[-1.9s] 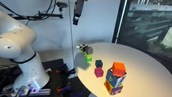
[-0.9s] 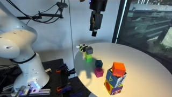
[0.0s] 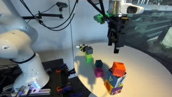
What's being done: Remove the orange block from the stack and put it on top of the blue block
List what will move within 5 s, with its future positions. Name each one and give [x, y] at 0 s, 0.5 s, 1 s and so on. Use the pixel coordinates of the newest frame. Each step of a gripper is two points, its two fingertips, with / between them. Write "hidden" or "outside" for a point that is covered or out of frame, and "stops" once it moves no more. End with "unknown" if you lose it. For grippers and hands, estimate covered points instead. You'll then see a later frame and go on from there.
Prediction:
orange block: [119, 69] [119, 69] [119, 69] [119, 69] [119, 69] [119, 69] [119, 69] [119, 65] [117, 61] [111, 59] [106, 58]
gripper: [115, 54]/[110, 46] [119, 62]/[113, 53] [120, 66]/[115, 56] [120, 66]/[115, 56] [119, 68]/[115, 58] [120, 71]/[116, 61] [120, 73]/[118, 65] [121, 70]/[119, 64] [119, 63]/[117, 58] [113, 60]/[110, 56] [107, 61]/[105, 58]

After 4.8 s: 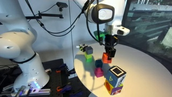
orange block: [107, 58] [104, 58] [101, 58] [100, 58] stops
gripper: [109, 60]/[107, 57] [104, 62]/[103, 59] [102, 60]/[100, 57] [101, 60]/[100, 58] [101, 61]/[100, 58] [102, 61]/[100, 56] [103, 59]/[100, 54] [100, 55]/[96, 51] [92, 51]/[88, 47] [88, 46]/[83, 42] [86, 42]/[81, 37]

